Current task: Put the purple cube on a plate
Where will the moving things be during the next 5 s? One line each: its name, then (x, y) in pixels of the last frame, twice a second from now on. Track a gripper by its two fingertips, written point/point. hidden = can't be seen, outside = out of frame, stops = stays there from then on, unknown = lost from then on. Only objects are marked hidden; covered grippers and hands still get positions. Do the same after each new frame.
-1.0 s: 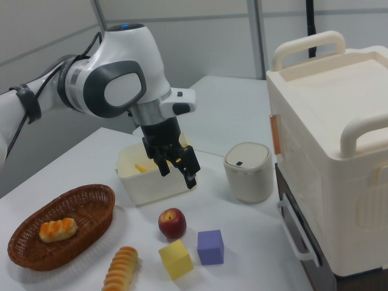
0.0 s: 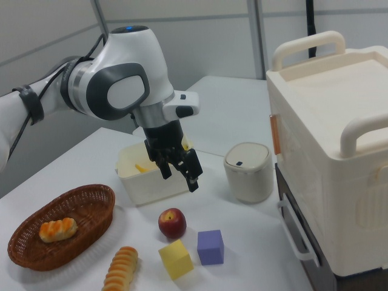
purple cube: (210, 247) (210, 247) (210, 247) (210, 247) (210, 247) (211, 248) (211, 248) (233, 262) (267, 284) hidden hidden
gripper: (194, 189)/(169, 178) (195, 196)/(169, 185) (196, 199)/(171, 188) (202, 217)/(177, 206) (209, 236)/(181, 227) (221, 246)/(189, 245) (226, 251)/(201, 250) (237, 246)/(217, 244) outside/(265, 290) outside outside

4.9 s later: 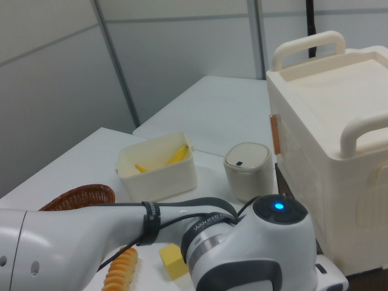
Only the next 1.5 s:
gripper: outside (270, 272)/(232, 261) (195, 203)/(169, 193) (158, 187)/(134, 178)

